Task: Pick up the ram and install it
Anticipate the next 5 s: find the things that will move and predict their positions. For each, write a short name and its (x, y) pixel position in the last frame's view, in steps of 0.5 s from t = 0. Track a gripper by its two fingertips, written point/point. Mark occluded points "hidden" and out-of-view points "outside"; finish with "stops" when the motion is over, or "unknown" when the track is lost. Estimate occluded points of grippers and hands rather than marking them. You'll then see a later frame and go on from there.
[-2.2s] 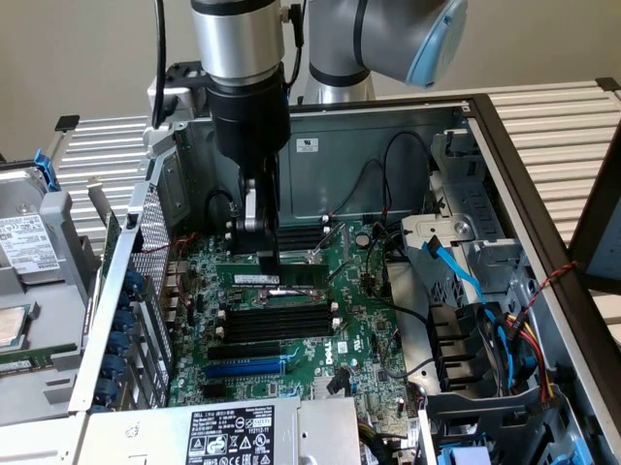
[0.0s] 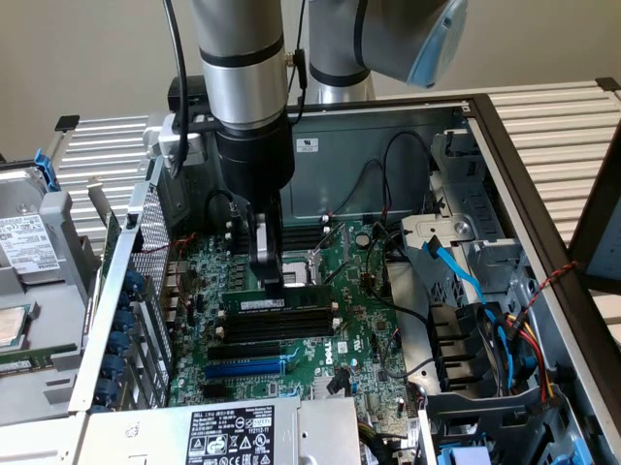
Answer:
green RAM stick: (277, 300) (276, 303) (276, 306) (276, 308) (276, 310) stops
black robot gripper: (275, 298)/(275, 294) (274, 301)/(274, 298) (274, 305)/(274, 301) (274, 306)/(274, 302) (274, 308)/(274, 304) (274, 309)/(274, 305) stops

